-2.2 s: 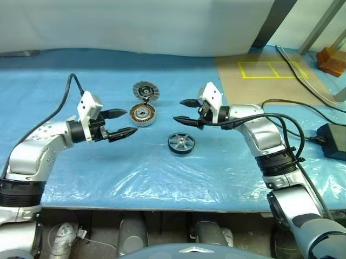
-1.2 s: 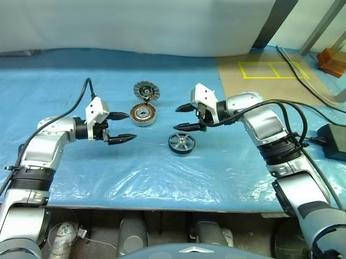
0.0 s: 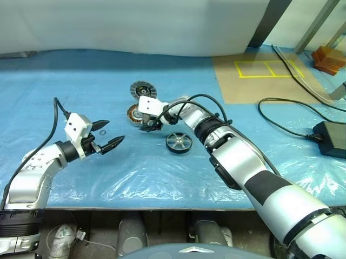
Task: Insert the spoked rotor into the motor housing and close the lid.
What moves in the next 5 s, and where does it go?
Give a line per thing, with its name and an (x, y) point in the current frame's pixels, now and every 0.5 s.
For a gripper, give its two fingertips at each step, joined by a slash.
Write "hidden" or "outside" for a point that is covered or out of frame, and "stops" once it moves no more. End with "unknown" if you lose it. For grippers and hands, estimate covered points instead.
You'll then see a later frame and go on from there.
motor housing with copper coils: (139, 115) (139, 115) (138, 119) (138, 128) (138, 138) (139, 141) stops
round ribbed motor lid: (143, 91) (142, 91) (141, 95) (138, 104) (136, 113) (136, 116) (135, 116) (135, 117) (137, 116) stops
left gripper: (110, 121)/(125, 136) (111, 123)/(128, 137) (114, 124)/(130, 138) (119, 121)/(132, 136) (123, 119)/(134, 135) (122, 120)/(134, 135) (116, 126)/(130, 141) (108, 126)/(124, 137) (101, 125)/(119, 132) (101, 126)/(115, 130) (108, 131)/(114, 133)
right gripper: (139, 111)/(139, 128) (135, 112)/(135, 127) (134, 115)/(134, 130) (135, 124)/(135, 139) (136, 132)/(136, 148) (139, 131)/(141, 150) (142, 122)/(148, 145) (156, 118)/(155, 137) (177, 113)/(168, 129) (189, 111)/(175, 125) (187, 113)/(173, 127)

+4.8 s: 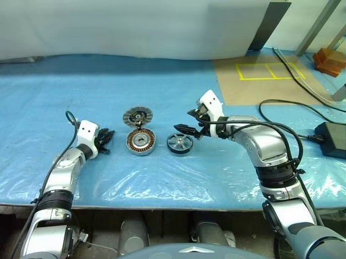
small metal washer: (109, 132) (109, 136) (124, 135) (140, 138) (148, 139) (144, 138) (143, 135) (143, 136) (141, 139) stops
left gripper: (108, 129)/(115, 131) (108, 134)/(113, 135) (123, 132)/(127, 137) (139, 135)/(143, 140) (148, 136)/(151, 141) (143, 134)/(147, 140) (142, 132)/(145, 138) (142, 133)/(145, 137) (139, 132)/(148, 142) (130, 122)/(138, 132) (125, 127)/(132, 138)
right gripper: (187, 113)/(174, 126) (186, 114)/(173, 127) (191, 114)/(178, 126) (194, 117)/(180, 129) (196, 118)/(182, 130) (195, 120)/(182, 132) (194, 122)/(180, 135) (194, 122)/(180, 135) (194, 122)/(180, 134) (190, 120)/(177, 134) (189, 120)/(176, 133)

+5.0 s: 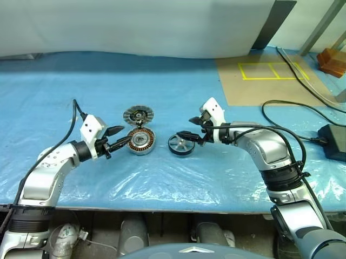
left gripper: (125, 127)/(132, 138) (131, 136)/(132, 139) (134, 145)/(135, 147) (136, 142)/(137, 145) (138, 141)/(139, 144) (136, 139)/(137, 142) (134, 136)/(135, 138) (139, 135)/(140, 138) (141, 135)/(142, 138) (142, 135)/(144, 138) (145, 135)/(147, 138)

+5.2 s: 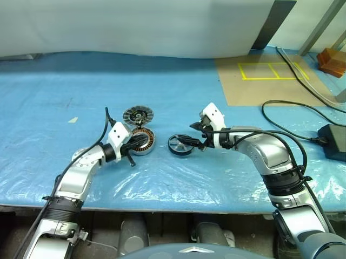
left gripper: (146, 135)/(148, 139) (135, 133)/(137, 135) (130, 127)/(132, 130) (123, 129)/(124, 131) (116, 137)/(117, 140) (118, 138)/(119, 140) (121, 139)/(122, 141) (123, 139)/(125, 142) (124, 138)/(125, 141) (124, 137)/(125, 139) (123, 134)/(124, 136)
right gripper: (189, 126)/(177, 139) (189, 126)/(176, 138) (171, 124)/(163, 135) (148, 127)/(145, 137) (134, 134)/(134, 144) (135, 137)/(136, 147) (136, 139)/(137, 149) (137, 137)/(138, 148) (140, 134)/(141, 144) (145, 131)/(145, 137) (142, 130)/(142, 132)

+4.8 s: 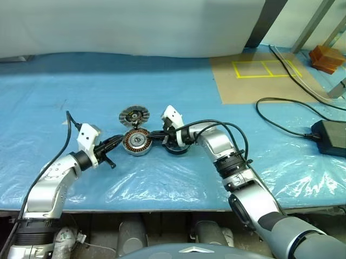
left gripper: (123, 135)/(124, 137) (123, 133)/(124, 135) (123, 135)/(124, 138) (124, 136)/(125, 138) (125, 135)/(126, 137) (125, 136)/(126, 138) (126, 137)/(128, 140) (128, 133)/(129, 135) (121, 140)/(122, 142) (131, 139)/(132, 142) (139, 146)/(140, 149)
right gripper: (148, 134)/(147, 137) (134, 123)/(134, 126) (130, 134)/(130, 137) (130, 138)/(130, 141) (128, 122)/(128, 125) (130, 135)/(130, 138) (130, 138)/(130, 140) (127, 124)/(127, 126) (130, 138)/(130, 141) (163, 128)/(164, 134) (172, 127)/(180, 146)

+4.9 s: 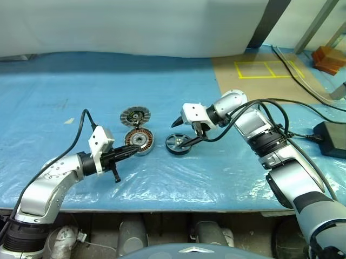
spoked rotor: (178, 144) (178, 144) (178, 144) (175, 144) (147, 134) (138, 133) (139, 133) (141, 135) (139, 135) (134, 138) (134, 139)
left gripper: (139, 145)/(141, 148) (139, 151)/(140, 153) (142, 149)/(143, 151) (141, 151)/(142, 154) (118, 144)/(119, 146) (111, 141)/(113, 143) (113, 140)/(114, 142) (115, 139)/(116, 141) (118, 140)/(119, 142) stops
right gripper: (171, 127)/(180, 146) (175, 130)/(181, 147) (176, 135)/(180, 146) (174, 135)/(177, 146) (147, 127)/(150, 137) (138, 126)/(140, 135) (138, 127)/(139, 136) (140, 129)/(141, 137) (139, 129)/(140, 138) (142, 129)/(142, 143) (131, 126)/(133, 141)

